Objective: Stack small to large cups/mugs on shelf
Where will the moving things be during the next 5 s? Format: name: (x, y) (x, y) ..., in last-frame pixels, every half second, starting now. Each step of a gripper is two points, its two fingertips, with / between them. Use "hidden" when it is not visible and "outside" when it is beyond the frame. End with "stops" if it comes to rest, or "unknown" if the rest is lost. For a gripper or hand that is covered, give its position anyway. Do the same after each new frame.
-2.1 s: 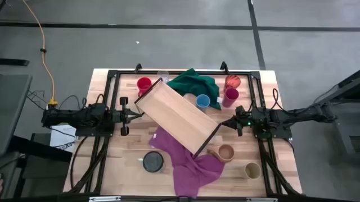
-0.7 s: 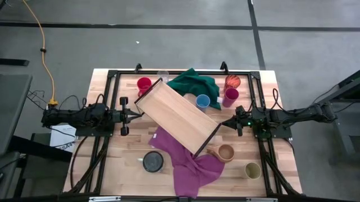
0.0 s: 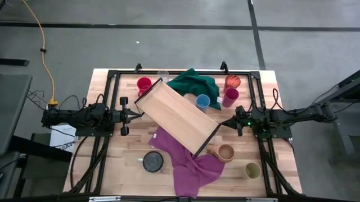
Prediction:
robot's right gripper: (221, 124)/(221, 124) (221, 124)/(221, 123) (221, 117)/(221, 117) (224, 101)/(224, 101) (226, 97)/(226, 97) (237, 81)/(237, 81) (240, 84)/(240, 84) (230, 91)/(230, 91) (231, 97)/(231, 97) (234, 96)/(234, 96) (229, 94)/(229, 94)

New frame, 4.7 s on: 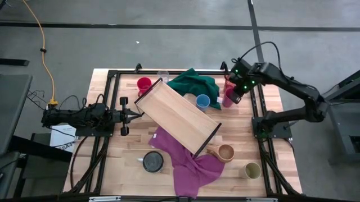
magenta plastic cup: (230, 98) (230, 98) (230, 98) (230, 98) (230, 98) (230, 98) (229, 97) (227, 95) (222, 97) (217, 99) (210, 111)
robot's right gripper: (232, 94)/(232, 94) (227, 94)/(228, 94) (227, 95)/(228, 93) (226, 96)/(227, 95) (227, 99)/(228, 97) (226, 103)/(227, 101) (227, 101)/(227, 101) (227, 97)/(227, 97) (224, 88)/(224, 88) (220, 103)/(220, 103) (214, 117)/(214, 117)

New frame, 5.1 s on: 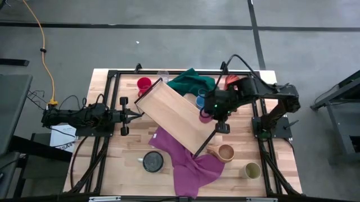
magenta plastic cup: (208, 113) (193, 107) (193, 108) (196, 114) (204, 118) (208, 118) stops
robot's right gripper: (212, 119)/(212, 119) (197, 112)/(197, 112) (195, 108)/(195, 108) (200, 121)/(200, 121) (209, 122)/(209, 122) stops

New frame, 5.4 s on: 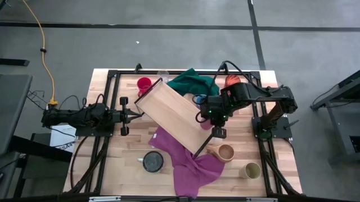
robot's right gripper: (211, 124)/(211, 124) (211, 125)/(211, 124) (211, 126)/(211, 124) (211, 126)/(211, 124) (209, 126)/(209, 124) (205, 115)/(205, 113) (232, 88)/(231, 86) (265, 98)/(265, 98) (280, 127)/(280, 127) (276, 153)/(276, 153) (277, 171)/(277, 171)

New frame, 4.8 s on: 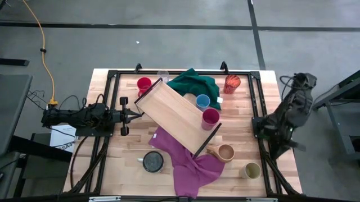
olive green cup: (250, 171) (250, 171) (250, 171) (250, 171) (250, 171) (250, 171) (250, 171) (249, 172) (244, 175) (231, 168) (216, 152)
robot's right gripper: (274, 162)/(274, 162) (278, 179)/(278, 179) (268, 182)/(267, 181) (262, 182)/(260, 179) (261, 182)/(259, 179) (257, 181)/(255, 178) (255, 181)/(253, 178) (253, 179)/(253, 179) (254, 188)/(254, 188) (239, 174)/(239, 174) (226, 161)/(226, 161)

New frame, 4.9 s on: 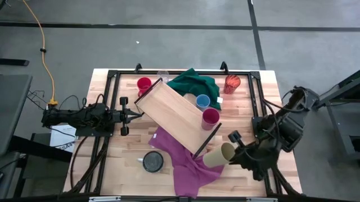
olive green cup: (219, 155) (205, 142) (198, 136) (199, 133) (201, 134) (202, 134) (202, 135) (202, 137) stops
robot's right gripper: (229, 163)/(229, 163) (210, 146)/(210, 146) (203, 143)/(203, 143) (205, 141)/(205, 141) (208, 143)/(208, 143) (208, 143)/(208, 143) (208, 144)/(208, 144) (207, 145)/(207, 145) (207, 145)/(207, 144) (206, 144)/(205, 143) (202, 144)/(202, 143)

